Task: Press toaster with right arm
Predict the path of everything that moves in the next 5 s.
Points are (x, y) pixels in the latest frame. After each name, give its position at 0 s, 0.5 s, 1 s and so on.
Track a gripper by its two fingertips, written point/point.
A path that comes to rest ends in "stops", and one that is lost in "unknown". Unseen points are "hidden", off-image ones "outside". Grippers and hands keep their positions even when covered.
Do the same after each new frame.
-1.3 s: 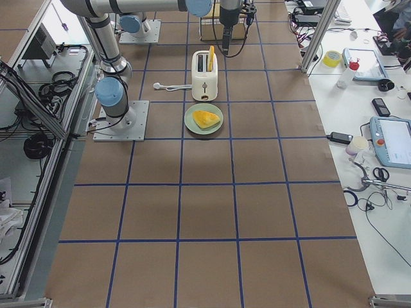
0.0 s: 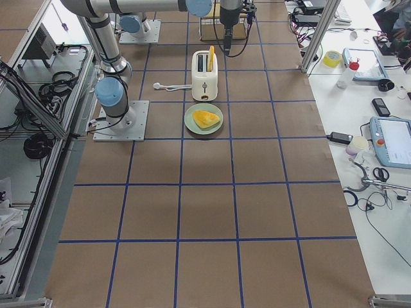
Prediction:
black gripper: (227, 55)/(227, 53) (227, 54)/(227, 53) (224, 52)/(225, 51) (219, 58)/(220, 57) (211, 72)/(212, 72) (205, 84)/(206, 84) (205, 85)/(206, 85) (204, 85)/(206, 85) (204, 87)/(205, 87) (204, 90)/(205, 90) (205, 92)/(206, 92)

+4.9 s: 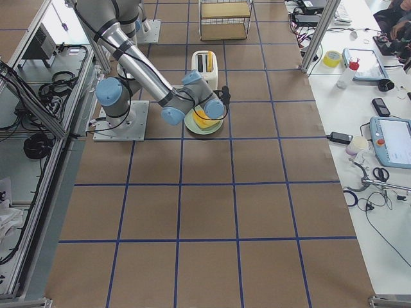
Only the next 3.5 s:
black gripper: (204, 92)/(205, 92) (206, 92)/(208, 92) (208, 92)/(210, 92) (210, 92)/(212, 92) (215, 71)/(217, 70) (221, 62)/(222, 62) (224, 61)/(225, 61) (227, 62)/(227, 61)

